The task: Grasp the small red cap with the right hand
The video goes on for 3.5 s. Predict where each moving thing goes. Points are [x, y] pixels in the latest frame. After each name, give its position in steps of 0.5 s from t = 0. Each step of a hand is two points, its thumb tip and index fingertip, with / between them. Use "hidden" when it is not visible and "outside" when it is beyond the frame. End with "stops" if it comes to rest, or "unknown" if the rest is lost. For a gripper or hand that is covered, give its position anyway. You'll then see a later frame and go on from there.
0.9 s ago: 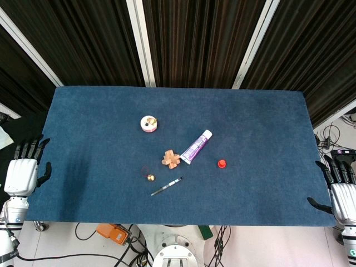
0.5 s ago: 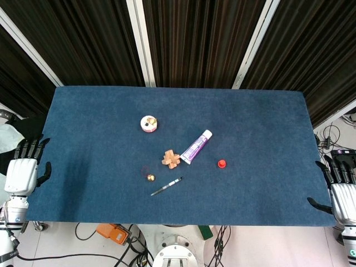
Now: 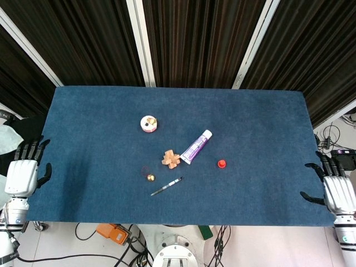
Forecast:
small red cap: [222, 164] [222, 164] [222, 164] [222, 164] [222, 164] [221, 164] [220, 163] [216, 156]
right robot hand: [301, 193]/[305, 165] [268, 177]/[268, 156] [242, 170]/[240, 154] [229, 169]/[227, 157] [224, 169]/[222, 159] [222, 169]/[220, 160] [221, 168]/[219, 159] [217, 162]/[215, 152]

